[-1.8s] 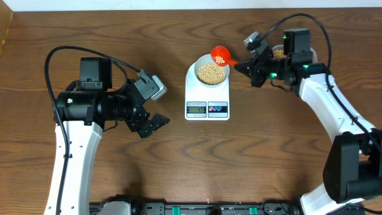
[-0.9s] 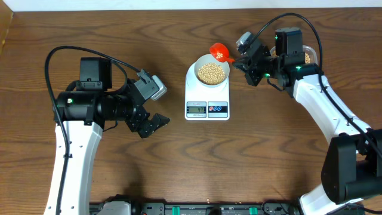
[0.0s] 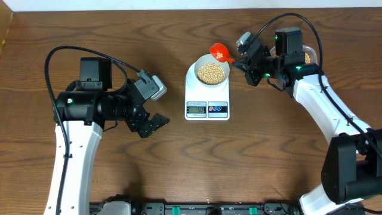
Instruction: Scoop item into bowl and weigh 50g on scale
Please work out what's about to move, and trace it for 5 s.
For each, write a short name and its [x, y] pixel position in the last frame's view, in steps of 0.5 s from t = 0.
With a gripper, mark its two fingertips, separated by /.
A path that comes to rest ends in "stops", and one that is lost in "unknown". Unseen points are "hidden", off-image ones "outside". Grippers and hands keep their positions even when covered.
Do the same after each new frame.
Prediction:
red measuring scoop: [230, 59] [242, 56] [253, 53] [267, 51] [289, 53] [312, 56] [320, 56] [320, 63] [301, 90] [293, 107] [290, 117]
robot's right gripper: [234, 63]/[234, 63] [234, 63]/[234, 63] [237, 61]/[237, 61] [275, 55]/[275, 55] [302, 61]/[302, 61] [313, 60]/[313, 60] [314, 59]/[314, 59] [316, 71]/[316, 71] [301, 91]/[301, 91] [290, 114]/[290, 114] [285, 123]/[287, 124]

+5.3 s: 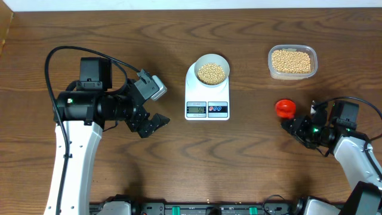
robot's right gripper: [283, 123]/[289, 128] [282, 121]/[301, 136] [292, 121]/[316, 135] [279, 133]/[306, 138] [277, 115]/[306, 117] [308, 53]/[347, 52] [303, 37]/[345, 29] [271, 58]/[304, 40] [275, 48]/[313, 27] [264, 63]/[296, 34] [270, 85]/[307, 51]

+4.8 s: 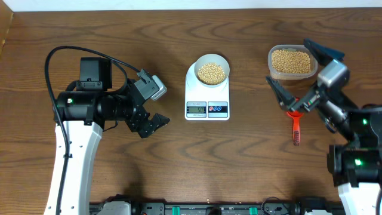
robot's right gripper: [267, 76]/[302, 43] [276, 106]/[319, 71] [273, 114]/[311, 83] [277, 122]/[316, 94] [284, 146]/[330, 121] [284, 154]/[330, 130] [292, 140]/[340, 122] [275, 115]/[311, 101] [268, 121]/[300, 109] [268, 122]/[299, 112] [269, 125]/[300, 116]

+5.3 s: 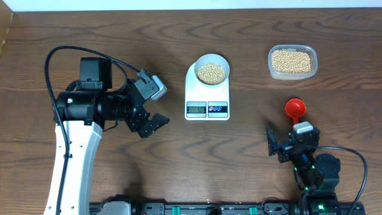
robot's right gripper: [267, 129]/[297, 120] [268, 130]/[297, 122] [272, 127]/[303, 119] [282, 122]/[316, 117] [282, 122]/[317, 117] [283, 122]/[317, 117] [292, 119]/[327, 120] stops

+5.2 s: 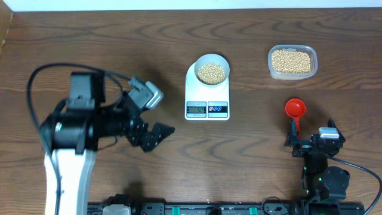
robot's left gripper: [152, 108]/[172, 131] [142, 129]/[170, 156] [141, 133]/[170, 154] [140, 125]/[169, 140] [124, 125]/[153, 128] [111, 126]/[140, 122] [106, 123]/[136, 120] [104, 124]/[135, 120] stops

